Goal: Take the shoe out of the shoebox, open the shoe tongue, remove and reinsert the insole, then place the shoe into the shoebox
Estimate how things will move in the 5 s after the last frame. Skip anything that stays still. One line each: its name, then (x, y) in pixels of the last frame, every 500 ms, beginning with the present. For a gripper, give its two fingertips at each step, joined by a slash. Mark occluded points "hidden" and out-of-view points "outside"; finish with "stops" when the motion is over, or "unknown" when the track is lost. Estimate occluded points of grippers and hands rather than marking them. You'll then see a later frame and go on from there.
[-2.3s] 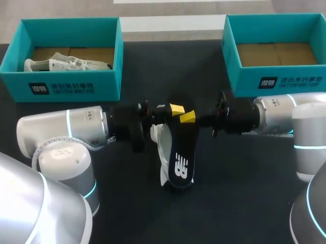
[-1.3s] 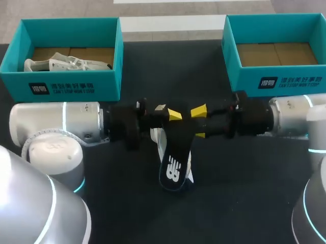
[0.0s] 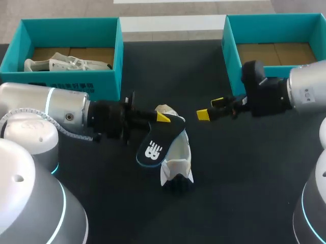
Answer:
black insole with white logo: (162, 139) (160, 140) (159, 140) (157, 148) (156, 162) (156, 165) (156, 167) (155, 164) (163, 162) (171, 161) (173, 161)
robot's left gripper: (169, 124)/(169, 126) (169, 124)/(169, 126) (170, 124)/(169, 126) (163, 142)/(163, 144) (165, 150)/(165, 152) (165, 151)/(165, 153) (165, 153)/(165, 155) (162, 148)/(162, 150) (171, 148)/(171, 150) (177, 150)/(177, 152) (176, 148)/(176, 150)
robot's right gripper: (198, 118)/(211, 108) (203, 126)/(207, 106) (209, 127)/(206, 102) (212, 137)/(207, 109) (213, 143)/(210, 115) (215, 152)/(210, 123) (205, 151)/(200, 124) (197, 154)/(192, 127) stops

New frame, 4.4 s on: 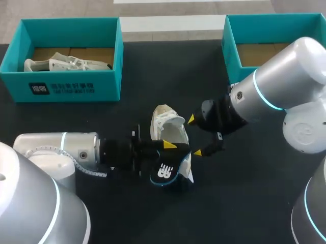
black insole with white logo: (171, 161) (172, 161) (174, 162) (175, 161) (174, 157) (174, 154) (174, 151) (174, 149) (174, 147) (173, 144) (173, 143)
robot's left gripper: (176, 150)/(176, 152) (177, 149)/(177, 151) (177, 147)/(177, 149) (178, 139)/(178, 150) (179, 142)/(179, 152) (178, 153)/(178, 155) (176, 150)/(176, 152) (179, 141)/(179, 150) (174, 144)/(174, 152) (172, 152)/(172, 154) (174, 143)/(174, 148)

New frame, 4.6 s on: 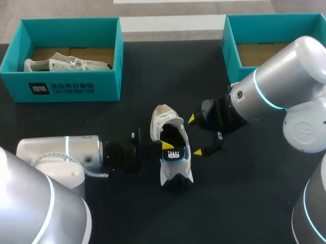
robot's left gripper: (173, 150)/(173, 151) (174, 141)/(174, 149) (174, 144)/(174, 153) (174, 150)/(174, 152) (175, 143)/(175, 151) (177, 146)/(177, 155) (174, 154)/(173, 155) (173, 138)/(170, 154) (173, 131)/(167, 152) (168, 124)/(158, 146) (176, 110)/(155, 132)

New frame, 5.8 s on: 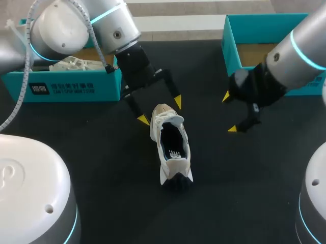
robot's left gripper: (178, 110)/(150, 125) (174, 114)/(147, 125) (170, 128)/(163, 130) (170, 140)/(170, 140) (171, 149)/(171, 149) (172, 157)/(171, 157) (177, 156)/(176, 156) (177, 164)/(176, 164) (179, 158)/(179, 158) (179, 166)/(179, 166) (174, 152)/(173, 152)
robot's right gripper: (230, 133)/(225, 106) (245, 120)/(240, 92) stops

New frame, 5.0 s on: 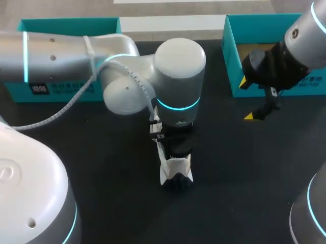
robot's left gripper: (174, 152)/(173, 152) (171, 141)/(167, 142) (180, 138)/(157, 143) (180, 135)/(153, 139) (179, 130)/(151, 133) (177, 113)/(149, 117) (181, 110)/(151, 111) (177, 103)/(149, 107) (180, 109)/(161, 112) (178, 120)/(163, 121) (172, 124)/(158, 124)

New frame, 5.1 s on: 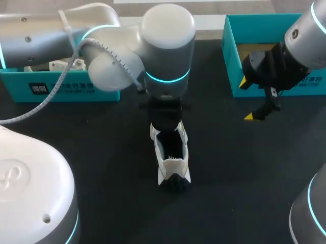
robot's left gripper: (171, 125)/(157, 125) (174, 130)/(159, 131) (172, 125)/(160, 125) (172, 134)/(162, 135) (175, 124)/(153, 133) (178, 130)/(158, 148) (171, 141)/(162, 168) (167, 156)/(167, 179) (176, 163)/(177, 185) (178, 172)/(179, 189) (172, 170)/(173, 187)

